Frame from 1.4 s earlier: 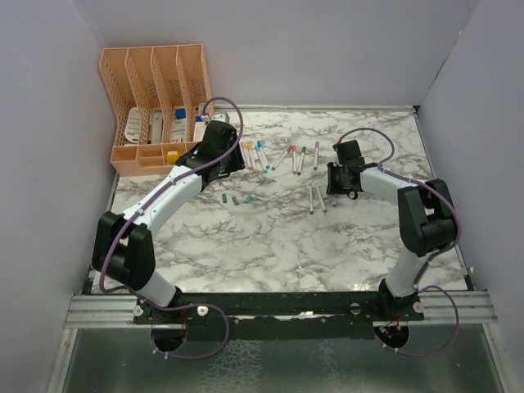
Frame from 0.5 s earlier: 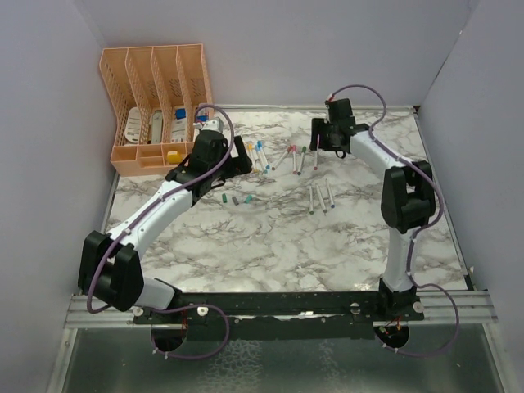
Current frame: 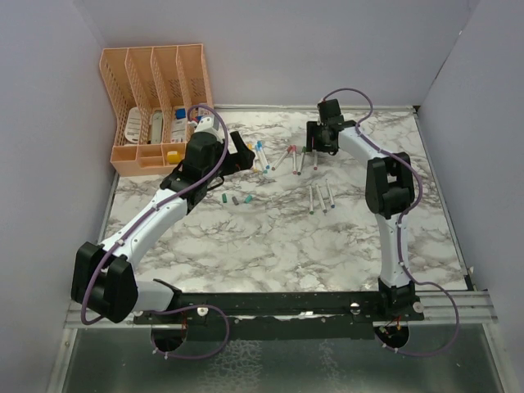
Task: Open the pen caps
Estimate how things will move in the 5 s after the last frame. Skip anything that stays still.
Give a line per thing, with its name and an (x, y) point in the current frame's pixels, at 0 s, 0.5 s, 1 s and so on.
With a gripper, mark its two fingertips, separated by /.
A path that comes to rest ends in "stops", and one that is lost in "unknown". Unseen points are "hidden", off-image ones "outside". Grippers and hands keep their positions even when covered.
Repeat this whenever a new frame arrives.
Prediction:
white marker with magenta tip: (316, 157) (313, 157) (311, 157) (306, 159) (291, 173) (278, 185) (278, 184) (278, 183) (281, 185) (303, 212) (298, 191)
magenta pen cap: hidden hidden hidden (300, 141) (282, 156) (269, 169) hidden hidden hidden hidden hidden
robot's left gripper: (227, 160)/(253, 154) (225, 164)/(251, 157) (233, 171)/(256, 164) (246, 160)/(266, 153) (258, 165)/(276, 158) (268, 166)/(279, 162) (276, 163)/(277, 162) (277, 163)/(278, 162) (276, 158)/(277, 157) (259, 134)/(260, 133) (241, 182)/(243, 181)
robot's right gripper: (309, 150)/(323, 151) (315, 157)/(319, 157) (324, 165)/(325, 165) (299, 166)/(300, 166) (281, 179)/(281, 178) (275, 182)/(276, 182) (275, 183)/(276, 182) (267, 183)/(277, 177) (271, 181)/(273, 180) (292, 209)/(294, 208) (293, 187)/(295, 186)

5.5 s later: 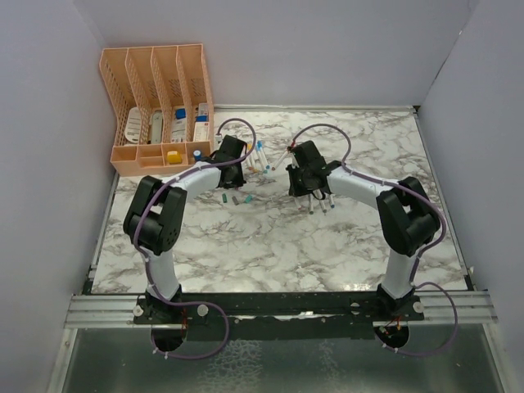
white marker with green tip: hidden hidden hidden (301, 162) (301, 162) (302, 162) (308, 162) (309, 161) (295, 173) (287, 179) (286, 179)
green pen cap: hidden hidden hidden hidden hidden hidden hidden hidden (287, 156) (276, 164) (275, 165)
robot's left gripper: (237, 184)/(239, 184) (234, 187)/(238, 187) (227, 184)/(240, 182) (221, 152)/(249, 147) (222, 159)/(249, 154) (223, 158)/(249, 153) (223, 161)/(250, 155) (237, 169)/(259, 160) (259, 158)/(278, 150) (270, 162)/(287, 155) (276, 159)/(282, 156)
robot's right gripper: (292, 193)/(293, 192) (292, 197)/(296, 196) (283, 186)/(303, 182) (292, 154)/(310, 153) (303, 156)/(317, 155) (301, 161)/(314, 160) (308, 162)/(309, 162) (314, 159)/(315, 159) (292, 174)/(293, 174) (283, 176)/(283, 175) (280, 177)/(281, 177)

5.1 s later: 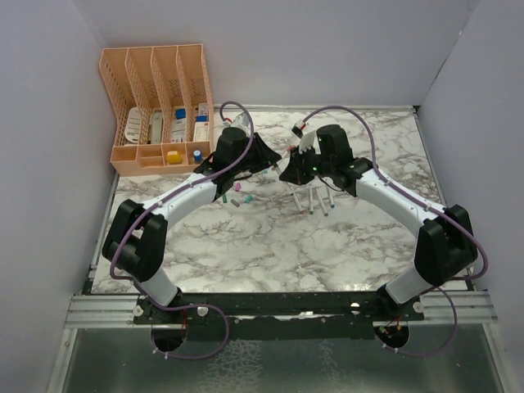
white marker with green tip: (286, 179) (285, 180) (285, 180) (285, 182) (291, 188) (304, 206) (295, 198) (286, 198) (283, 201) stops
green pen cap: (275, 165) (276, 164) (276, 164) hidden hidden hidden hidden (224, 218) stops
robot's left gripper: (277, 158)/(281, 157) (279, 157)/(282, 156) (280, 159)/(282, 158) (281, 160)/(283, 159) (281, 163)/(283, 161) (247, 138)/(249, 136) (232, 177)/(235, 176) (225, 207)/(228, 206) (223, 219)/(226, 218) (224, 215)/(229, 214) (219, 214)/(232, 210)
robot's right gripper: (281, 177)/(281, 177) (278, 178)/(284, 174) (275, 178)/(284, 173) (277, 177)/(279, 176) (284, 182)/(285, 181) (295, 208)/(296, 208) (287, 192)/(288, 192) (279, 194)/(280, 194) (277, 197)/(280, 196) (275, 198)/(283, 195) (266, 142)/(287, 138)

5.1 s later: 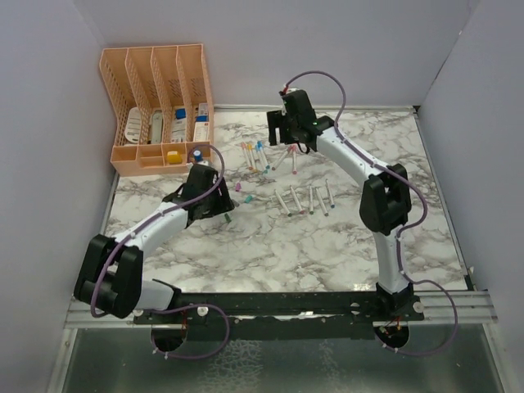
white marker with pink tip: (295, 161) (295, 161) (295, 161) (298, 160) (309, 156) (313, 157) (288, 173) (280, 174) stops
pink pen cap: (294, 148) hidden hidden hidden (306, 142) (310, 142) (280, 158) (271, 159) hidden hidden hidden
robot's left gripper: (217, 210)/(233, 205) (211, 192)/(237, 185) (211, 193)/(237, 185) (211, 193)/(237, 185) (216, 187)/(240, 179) (237, 171)/(256, 162) (258, 156)/(275, 148) (267, 161)/(280, 155) (271, 158)/(276, 155) (274, 156)/(276, 155) (279, 160)/(281, 160)
robot's right gripper: (271, 140)/(292, 137) (285, 155)/(305, 152) (292, 163)/(306, 161) (297, 162)/(301, 162) (313, 165)/(314, 165) (312, 147)/(314, 147) (286, 176)/(288, 175) (276, 178)/(278, 178) (276, 178)/(277, 177) (269, 181)/(284, 174) (270, 176)/(277, 173)

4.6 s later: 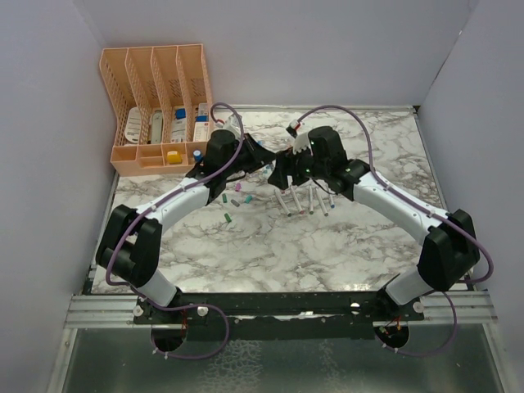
white marker with pink tip: (278, 175) (279, 178) (287, 192) (293, 210) (284, 209) (278, 206) stops
robot's left gripper: (275, 156)/(276, 156) (279, 161)/(280, 160) (278, 157)/(279, 156) (252, 133)/(254, 132) (231, 174)/(232, 174) (227, 175)/(229, 175) (225, 178)/(227, 177) (223, 181)/(230, 180) (208, 158)/(234, 152) (205, 161)/(232, 154) (203, 159)/(229, 152)
robot's right gripper: (268, 180)/(284, 173) (273, 175)/(275, 174) (275, 174)/(277, 173) (289, 210)/(290, 209) (276, 203)/(278, 203) (268, 200)/(269, 200) (269, 204)/(270, 203) (269, 204)/(270, 203) (262, 203)/(274, 197) (263, 149)/(281, 143) (277, 153)/(294, 150)

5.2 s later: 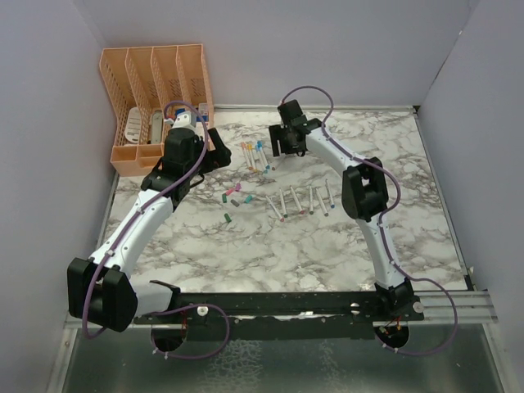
white marker with brown tip: (281, 159) (279, 159) (290, 161) (295, 156) (276, 173) (273, 173) (273, 173) (273, 172) (274, 174) (277, 176) (290, 200)
brown pen cap: hidden hidden hidden (289, 141) (266, 158) (264, 157) (264, 157) hidden hidden hidden hidden
robot's left gripper: (202, 159)/(229, 151) (202, 160)/(228, 153) (208, 161)/(233, 153) (227, 167)/(246, 156) (252, 154)/(267, 145) (262, 155)/(272, 149) (265, 153)/(270, 150) (269, 151)/(270, 150) (272, 154)/(274, 153) (275, 156)/(276, 156) (260, 134)/(261, 133)
robot's right gripper: (276, 155)/(294, 152) (278, 162)/(293, 160) (290, 166)/(291, 166) (294, 158)/(296, 158) (277, 174)/(278, 173) (273, 174)/(274, 173) (272, 174)/(274, 173) (271, 173)/(274, 171) (263, 174)/(279, 165) (269, 170)/(271, 170) (282, 193)/(283, 193)

